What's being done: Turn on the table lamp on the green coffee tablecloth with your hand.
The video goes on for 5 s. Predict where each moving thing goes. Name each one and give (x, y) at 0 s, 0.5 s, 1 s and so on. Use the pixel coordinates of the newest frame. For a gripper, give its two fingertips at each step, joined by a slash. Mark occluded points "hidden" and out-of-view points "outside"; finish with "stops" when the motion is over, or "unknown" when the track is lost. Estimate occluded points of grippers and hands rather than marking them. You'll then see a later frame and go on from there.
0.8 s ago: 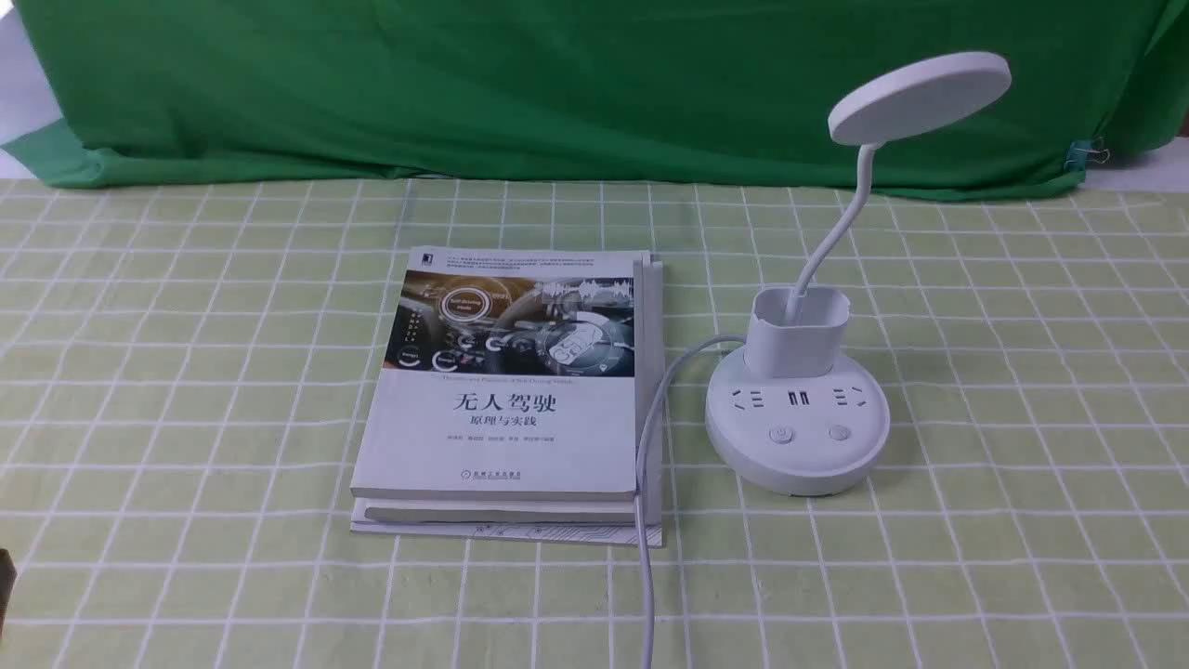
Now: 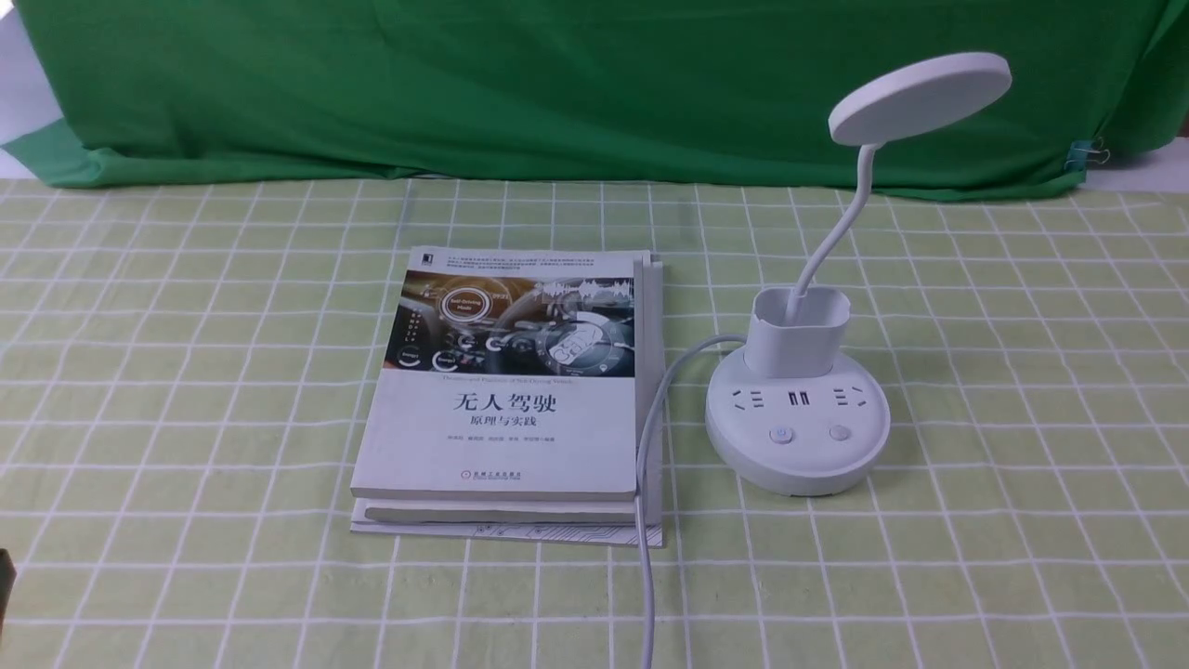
robot's right gripper: outside outside outside (1143, 542)/(1157, 540) (894, 447)/(898, 446) (841, 419)/(845, 417) (830, 418)/(833, 416) (834, 410)/(837, 408) (960, 538)/(965, 537) (1044, 455)/(1056, 453) outside

